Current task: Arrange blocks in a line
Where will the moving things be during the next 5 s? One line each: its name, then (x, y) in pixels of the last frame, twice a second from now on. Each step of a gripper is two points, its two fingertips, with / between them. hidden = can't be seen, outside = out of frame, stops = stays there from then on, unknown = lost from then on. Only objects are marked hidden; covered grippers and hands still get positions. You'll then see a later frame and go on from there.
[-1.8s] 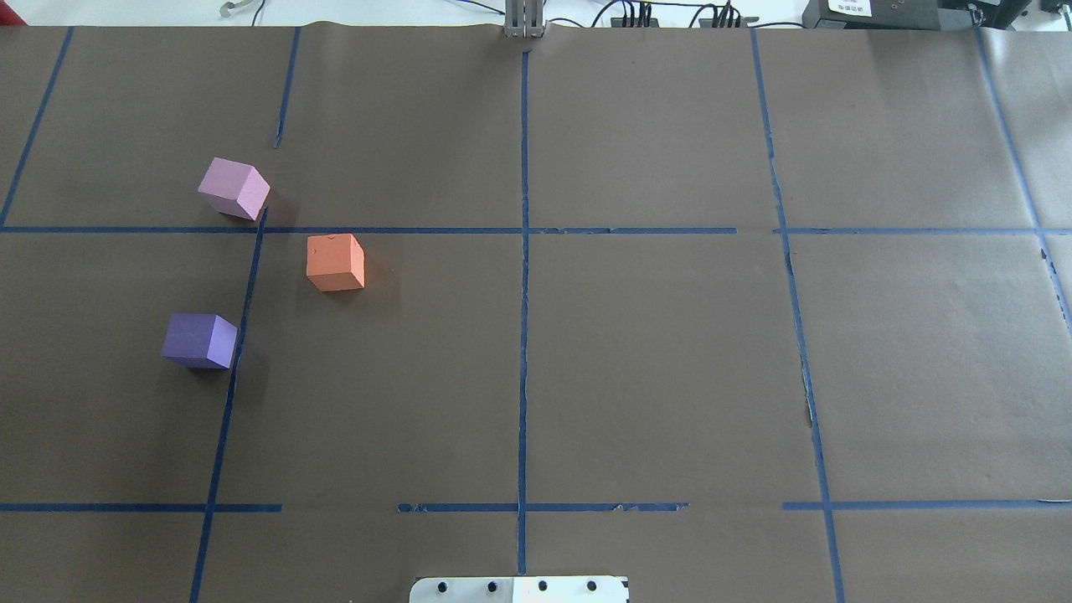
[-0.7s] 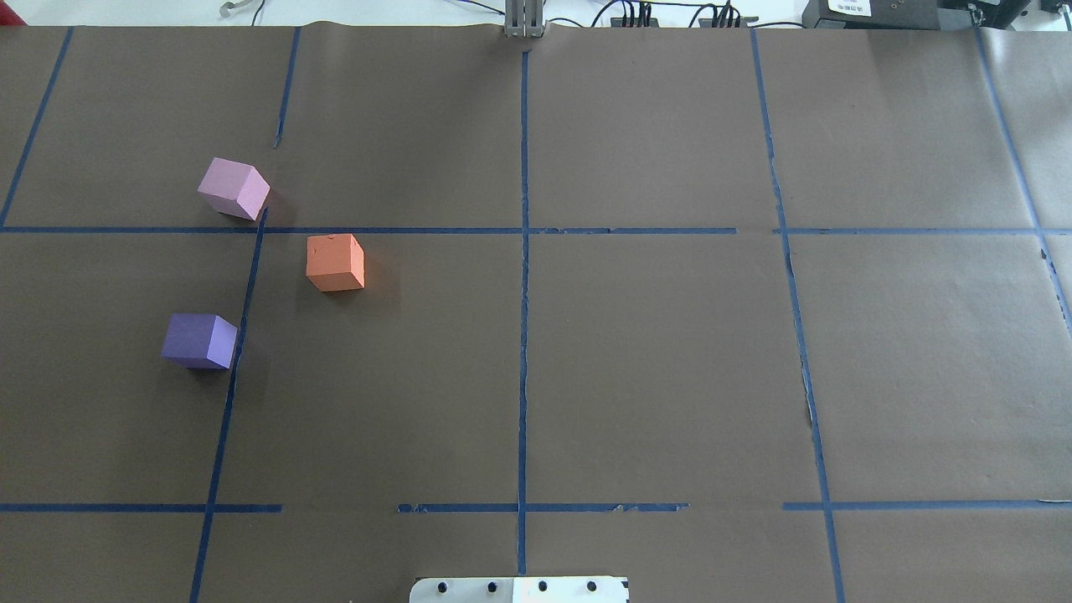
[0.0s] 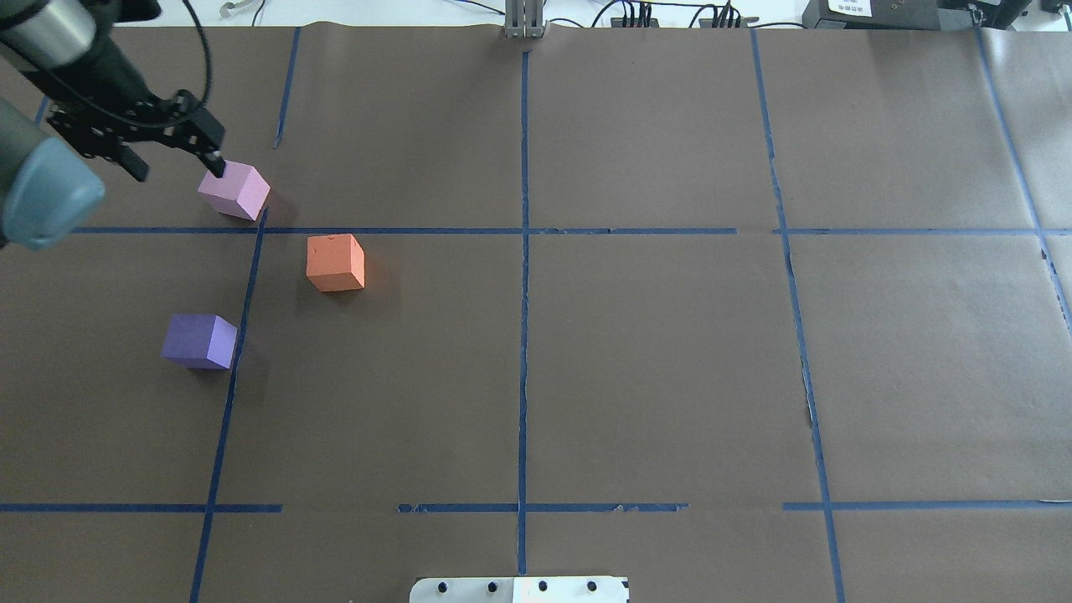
orange block: (335, 263) (335, 263) (335, 263) (335, 263) (335, 263) (335, 263) (338, 262) (325, 247) (236, 206) (186, 201) (142, 201)
robot's left gripper: (193, 197)/(262, 192) (285, 254)/(350, 244) (302, 265)/(365, 257) (300, 259)/(361, 251) (302, 256)/(362, 247) (309, 265)/(368, 257) (318, 265)/(364, 260) (310, 247)/(347, 242) (226, 203)/(271, 202) (93, 191)/(137, 197) (92, 195)/(134, 197)

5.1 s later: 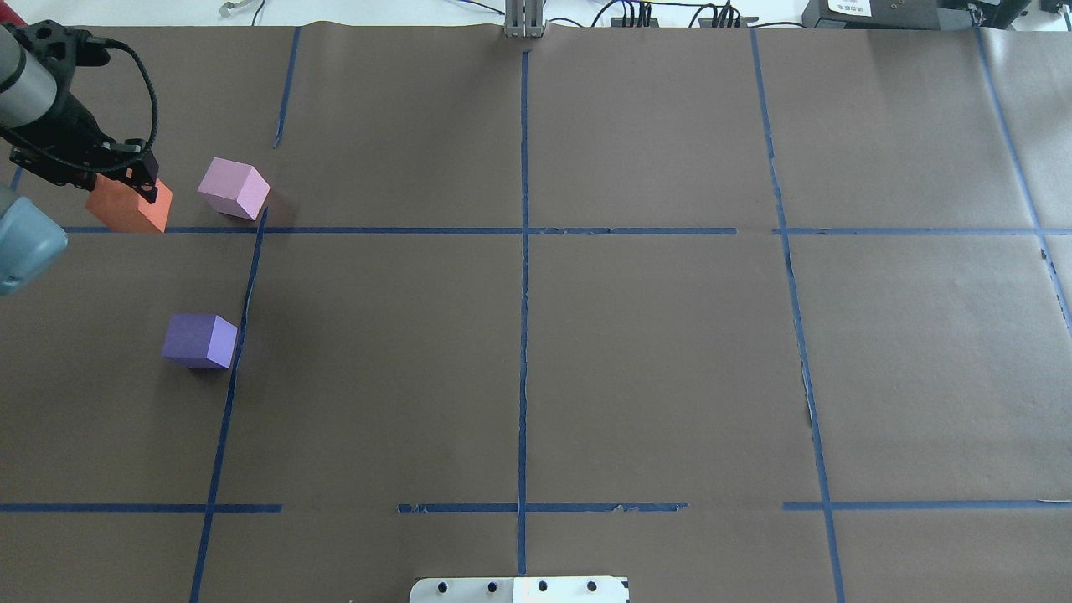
orange block: (129, 201) (188, 241) (198, 252) (207, 260) (214, 267) stops
robot's left gripper: (116, 201)/(156, 202) (178, 242)/(214, 243) (188, 254)/(223, 255) (197, 260)/(231, 261) (204, 267)/(238, 268) (190, 265)/(246, 268) (156, 220)/(219, 222) outside/(36, 124) outside outside outside

